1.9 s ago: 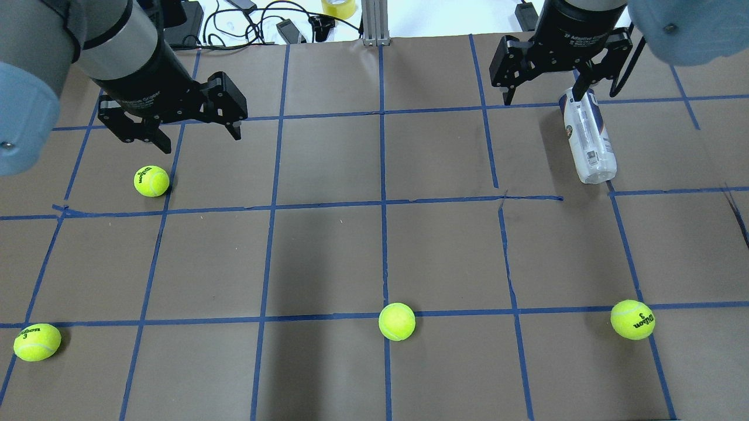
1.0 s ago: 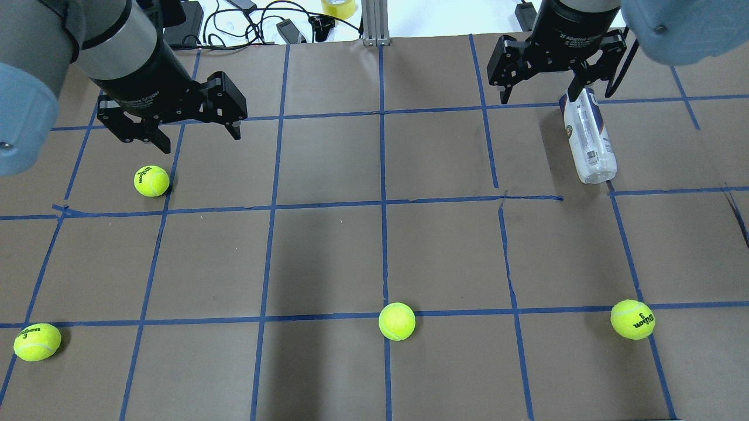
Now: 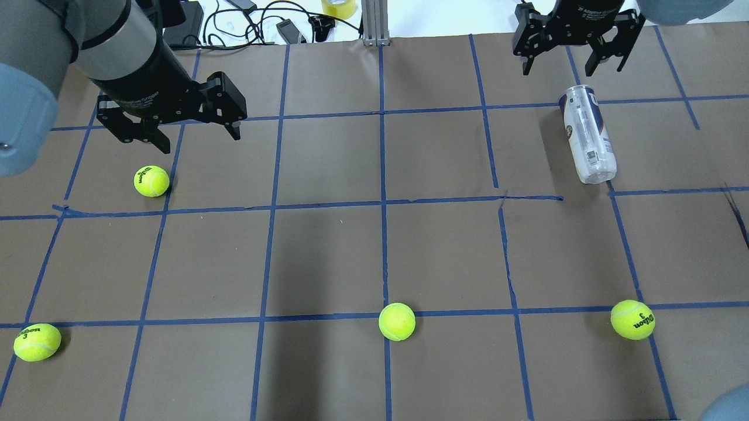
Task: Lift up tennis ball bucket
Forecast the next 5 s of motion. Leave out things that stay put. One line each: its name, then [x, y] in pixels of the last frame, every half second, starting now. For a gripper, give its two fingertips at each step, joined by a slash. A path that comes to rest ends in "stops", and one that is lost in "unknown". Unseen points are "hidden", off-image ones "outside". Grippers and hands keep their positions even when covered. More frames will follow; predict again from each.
white and blue tennis ball can: [589, 134] [589, 134] [589, 134] [589, 134] [590, 134] [593, 132] [588, 111] [522, 107] [462, 117] [419, 139] [393, 151]
robot's right gripper: [529, 70]/[586, 72] [566, 61]/[616, 63] [566, 71]/[608, 71] [559, 94]/[597, 91] [556, 102]/[594, 99] [560, 104]/[591, 101] [548, 77]/[576, 69] [478, 76]/[499, 56] [398, 112]/[409, 84] [357, 152]/[360, 121] [336, 168]/[340, 138]

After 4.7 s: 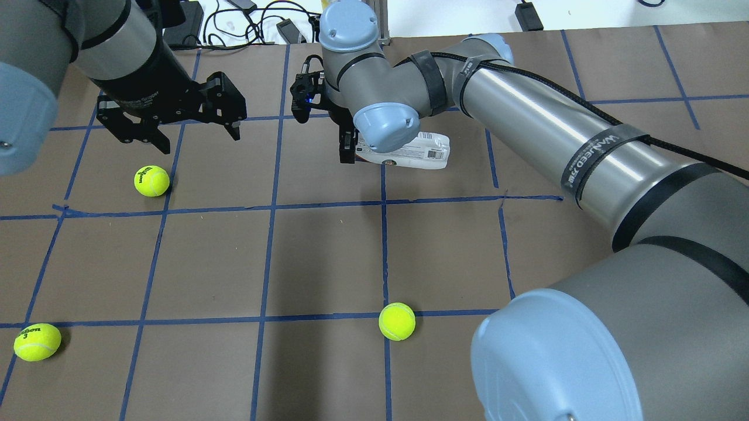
white and blue tennis ball can: [399, 149] [388, 154] [377, 159] [369, 161] [369, 157] [369, 162] [369, 161] [369, 161] [369, 161] [371, 161] [379, 156]
robot's left gripper: [171, 148]/[234, 135] [171, 148]/[234, 135] [171, 148]/[234, 134] [174, 148]/[236, 134] [203, 142]/[260, 126] [238, 114]/[283, 99] [286, 139]/[322, 125] [299, 147]/[327, 131] [320, 156]/[341, 135] [334, 156]/[349, 137] [345, 139]/[347, 136]
robot's right gripper: [348, 159]/[351, 128] [332, 175]/[335, 144] [322, 183]/[326, 147] [340, 157]/[347, 120] [398, 120]/[413, 84] [438, 97]/[475, 68] [483, 82]/[537, 62] [499, 68]/[561, 57] [503, 66]/[569, 66] [501, 77]/[567, 84] [498, 81]/[563, 88]

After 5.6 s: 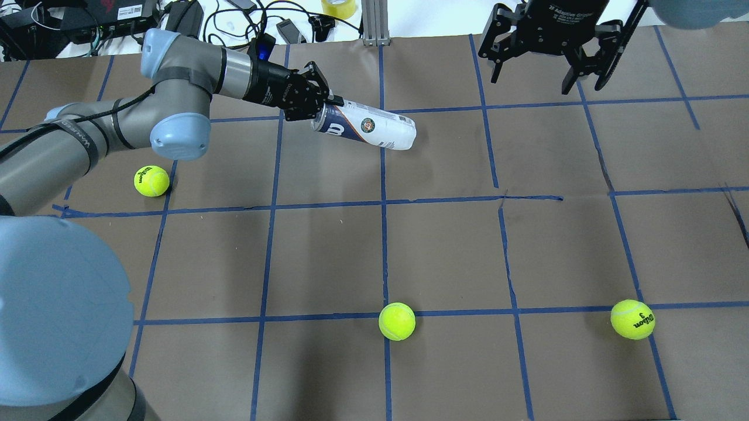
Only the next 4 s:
white and blue tennis ball can: [364, 124] [343, 119] [323, 115] [315, 114] [321, 118] stops
robot's left gripper: [341, 106]/[342, 104] [331, 85]/[333, 83] [314, 84]/[317, 83] [320, 94]/[323, 94] [317, 98]/[337, 96] [301, 86]/[347, 79] [274, 90]/[328, 83] [229, 114]/[289, 104] [171, 104]/[233, 96]
robot's right gripper: [496, 79]/[561, 89] [497, 79]/[561, 89] [498, 78]/[562, 89] [499, 78]/[563, 89] [500, 77]/[564, 88] [502, 76]/[566, 88] [504, 77]/[568, 88] [517, 74]/[584, 82] [519, 76]/[586, 81]

